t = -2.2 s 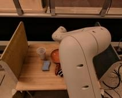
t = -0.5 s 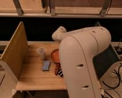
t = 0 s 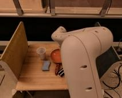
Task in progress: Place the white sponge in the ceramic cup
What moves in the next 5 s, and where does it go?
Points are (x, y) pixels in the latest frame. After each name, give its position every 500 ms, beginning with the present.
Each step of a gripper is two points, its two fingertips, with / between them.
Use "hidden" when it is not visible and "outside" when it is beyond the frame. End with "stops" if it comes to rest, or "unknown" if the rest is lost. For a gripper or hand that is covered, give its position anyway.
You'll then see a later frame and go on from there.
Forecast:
robot's right gripper: (62, 51)/(71, 51) (58, 55)/(67, 55) (56, 56)/(66, 56) (46, 61)/(55, 58) (44, 62)/(54, 59) (41, 65)/(50, 62) (40, 66)/(50, 63) (44, 65)/(53, 63) (42, 65)/(51, 63) (44, 65)/(49, 64) (46, 63)/(47, 63)

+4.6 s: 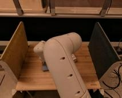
pale blue-white sponge: (46, 66) (46, 64) (51, 60) (54, 55) (50, 49) (45, 45) (43, 44) (42, 45) (41, 48) (41, 49) (41, 50)
robot's right gripper: (45, 64)/(49, 64) (46, 62)/(47, 61) (54, 54)/(54, 54) (55, 53)/(56, 53) (52, 44)/(53, 43) (42, 41)/(43, 40) (41, 40)/(42, 40) (41, 39)/(42, 39) (40, 41)/(41, 41) (40, 43)/(40, 43) (38, 44)/(42, 43)

